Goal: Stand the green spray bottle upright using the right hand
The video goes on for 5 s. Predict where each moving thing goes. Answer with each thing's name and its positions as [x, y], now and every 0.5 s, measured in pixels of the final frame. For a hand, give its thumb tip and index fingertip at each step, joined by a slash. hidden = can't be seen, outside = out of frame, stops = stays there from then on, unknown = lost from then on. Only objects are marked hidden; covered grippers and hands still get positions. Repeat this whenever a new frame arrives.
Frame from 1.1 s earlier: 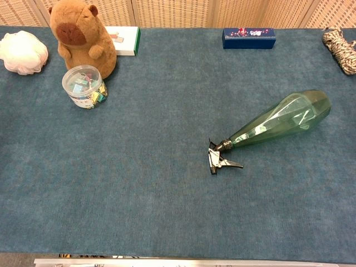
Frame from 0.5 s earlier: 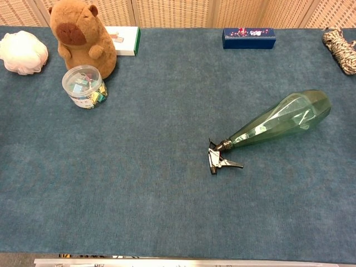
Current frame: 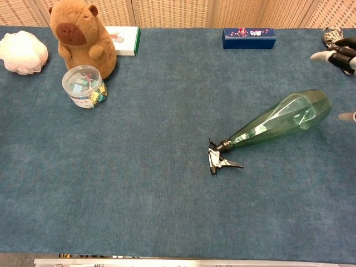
green spray bottle: [276, 123] [276, 123] [276, 123] [276, 123] [276, 123] [276, 123] [276, 122] [250, 110] [239, 73] [250, 63] [253, 65]
right robot hand: [338, 117]/[311, 58] [301, 126]/[263, 80] [289, 139]/[249, 100] [283, 141]/[245, 106] [279, 142]/[243, 109] [277, 142]/[244, 111] [276, 140]/[247, 111] [256, 127]/[236, 95] [236, 100]/[241, 51] [241, 87]/[245, 48] [244, 87]/[246, 59]

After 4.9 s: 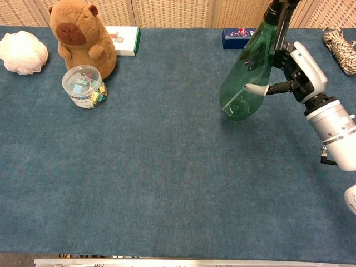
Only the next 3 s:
green spray bottle: [254, 64] [253, 68] [250, 75] [252, 77] stops
right robot hand: [244, 86]/[246, 57] [243, 89]/[245, 65] [241, 96]/[243, 68] [244, 102]/[242, 59] [250, 105]/[250, 44] [266, 102]/[273, 33] [286, 96]/[290, 21]

